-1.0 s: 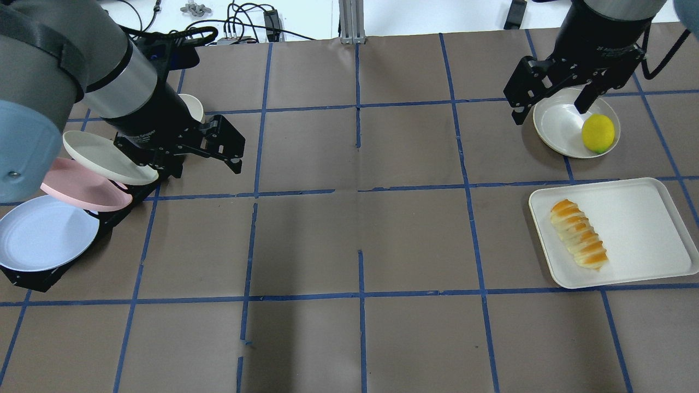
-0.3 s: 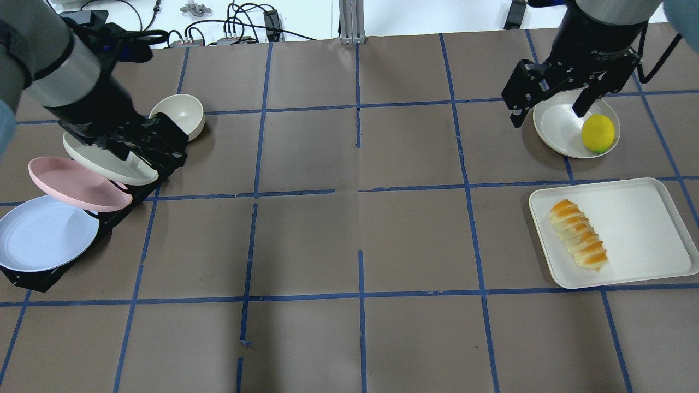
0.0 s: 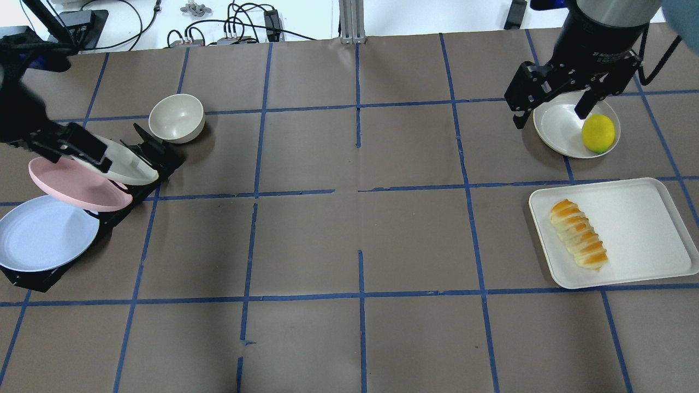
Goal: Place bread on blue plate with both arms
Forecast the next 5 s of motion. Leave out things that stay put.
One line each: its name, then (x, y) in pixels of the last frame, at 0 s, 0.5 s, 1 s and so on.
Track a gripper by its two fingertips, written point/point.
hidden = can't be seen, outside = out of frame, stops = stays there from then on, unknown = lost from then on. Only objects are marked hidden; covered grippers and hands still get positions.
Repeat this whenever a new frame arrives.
blue plate: (47, 233) (47, 233) (47, 233) (47, 233) (47, 233) (45, 233) (30, 231) (8, 227) (14, 227) (97, 208) (208, 184)
striped bread roll: (579, 234) (579, 234) (579, 234) (579, 234) (579, 234) (579, 234) (579, 234) (578, 234) (577, 237) (586, 230) (593, 209)
robot's left gripper: (59, 160)/(107, 169) outside/(5, 212) outside outside/(6, 233) (8, 220)/(27, 230) (18, 220)/(24, 223) outside outside outside (52, 183)/(54, 183) (190, 162)/(192, 161)
robot's right gripper: (519, 125)/(576, 116) (555, 164)/(599, 148) (558, 211)/(598, 196) (551, 221)/(588, 207) (551, 222)/(586, 206) (556, 223)/(589, 208) (553, 227)/(585, 213) (552, 233)/(583, 220) (552, 241)/(578, 230) (566, 234)/(568, 233) (591, 204)/(591, 204)

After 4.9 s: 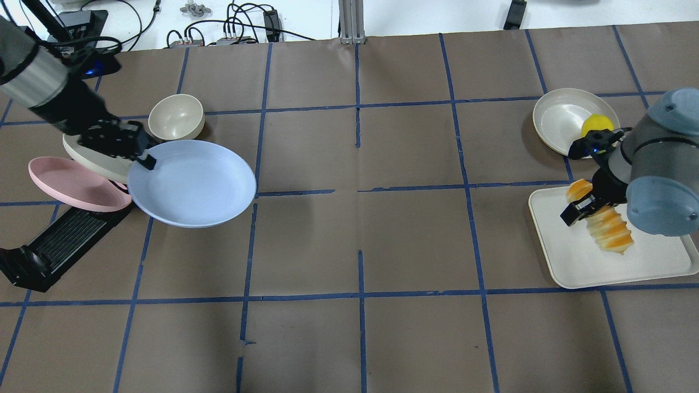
blue plate: (192, 183) (249, 186) (305, 189) (354, 191) stops
striped bread roll: (601, 216) (573, 190) (545, 164) (511, 144) (444, 156) (406, 164) (377, 173) (368, 184) (359, 194) (359, 189) (358, 187)
robot's left gripper: (152, 166)/(154, 166) (266, 160)/(269, 159) (313, 164)/(325, 160) (261, 160)/(300, 155) (157, 161)/(202, 163) (107, 161)/(161, 164) (119, 156)/(172, 155) stops
robot's right gripper: (582, 217)/(582, 217) (609, 165)/(609, 165) (570, 130)/(570, 130) (497, 141)/(497, 141) (436, 151)/(436, 151) (396, 156)/(396, 156) (371, 171)/(371, 171) (360, 187)/(360, 186) (349, 187)/(366, 186) (338, 185)/(376, 182) (351, 159)/(392, 157)

